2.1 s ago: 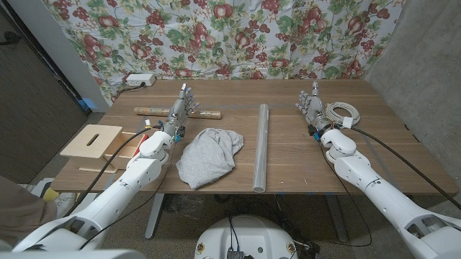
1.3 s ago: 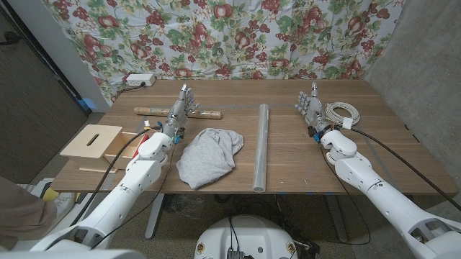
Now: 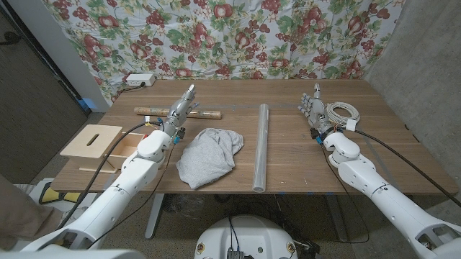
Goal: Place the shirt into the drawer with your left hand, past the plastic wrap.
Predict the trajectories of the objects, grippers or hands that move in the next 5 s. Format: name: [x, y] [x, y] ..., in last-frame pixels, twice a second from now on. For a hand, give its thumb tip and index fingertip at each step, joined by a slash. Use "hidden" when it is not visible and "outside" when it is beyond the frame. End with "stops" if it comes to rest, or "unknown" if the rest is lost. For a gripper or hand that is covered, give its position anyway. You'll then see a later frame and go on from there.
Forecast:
left robot hand: [193, 85]/[194, 91] [197, 84]/[195, 88] [200, 87]/[197, 86] [204, 90]/[200, 88] [206, 93]/[201, 90] [206, 96]/[202, 92] [208, 98]/[203, 93] [209, 100]/[204, 94] [211, 102]/[204, 95] [212, 105]/[205, 96] [214, 109]/[207, 98]

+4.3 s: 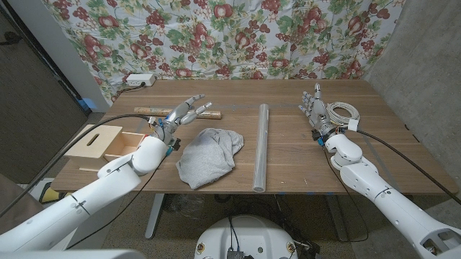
left robot hand: [212, 104]/[205, 96] [213, 107]/[206, 97] [215, 111]/[208, 99] [216, 115]/[209, 101] [217, 119]/[209, 104] [218, 123]/[208, 107] [220, 127]/[207, 107] [222, 131]/[207, 108] [223, 135]/[206, 108] [223, 139]/[207, 110] [221, 142]/[207, 113]

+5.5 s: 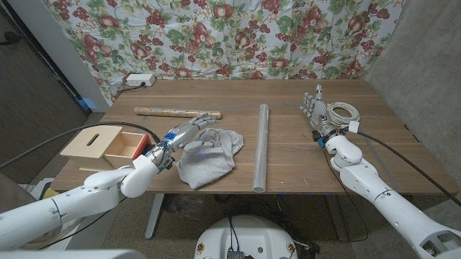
left robot hand: [221, 145]/[207, 114] [222, 147]/[208, 115] [222, 150]/[208, 117] [223, 152]/[210, 119] [224, 155]/[211, 122] [224, 157]/[212, 124] [224, 158]/[214, 127] [224, 159]/[216, 130] [224, 160]/[218, 132] [223, 162]/[220, 135] [220, 164]/[222, 140]

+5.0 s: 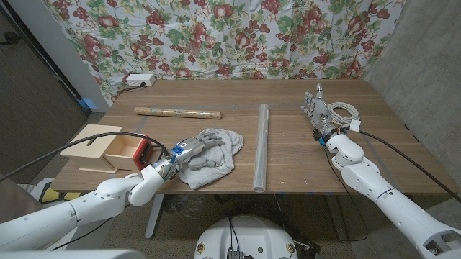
grey shirt: [209, 156] [209, 156] [208, 154] [207, 153] [205, 152] [204, 151] [203, 151] [202, 148] [201, 144] [200, 140] [200, 135]
left robot hand: [220, 164]/[222, 140] [218, 164]/[225, 145] [217, 160]/[225, 147] [212, 158]/[222, 146] [208, 156]/[218, 145] [204, 155]/[215, 145] [202, 153]/[211, 144] [200, 148]/[209, 140] [199, 141]/[208, 133] [198, 136]/[209, 127] [198, 130]/[209, 122]

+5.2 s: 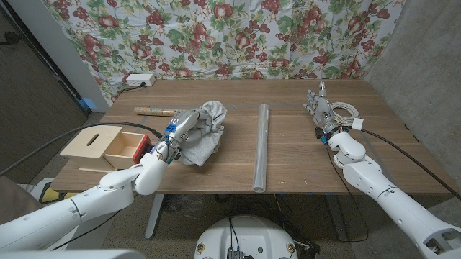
grey shirt: [200, 133] [199, 129] [197, 125] [191, 124] [186, 123] [177, 122] [168, 122] [159, 122] [151, 123] [142, 123] [134, 123]
left robot hand: [197, 128]/[209, 119] [197, 124]/[209, 115] [194, 120]/[206, 110] [188, 119]/[200, 109] [183, 119]/[194, 109] [175, 118]/[186, 108] [165, 119]/[177, 109] [157, 119]/[169, 109] [149, 120]/[161, 109] [141, 120]/[152, 108] [131, 121]/[142, 108]

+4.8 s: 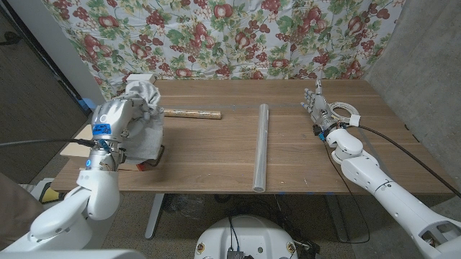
grey shirt: [138, 123] [128, 123] [119, 124] [114, 128] [117, 130] [121, 132] [122, 133] [124, 136] [126, 138] [127, 140] [129, 141]
left robot hand: [135, 120]/[147, 108] [125, 121]/[136, 108] [115, 123]/[125, 110] [110, 126]/[120, 113] [113, 128]/[124, 115] [118, 130]/[128, 117] [119, 131]/[130, 120] [121, 133]/[132, 122] [123, 135]/[134, 124] [125, 136]/[135, 126] [128, 138]/[138, 128]

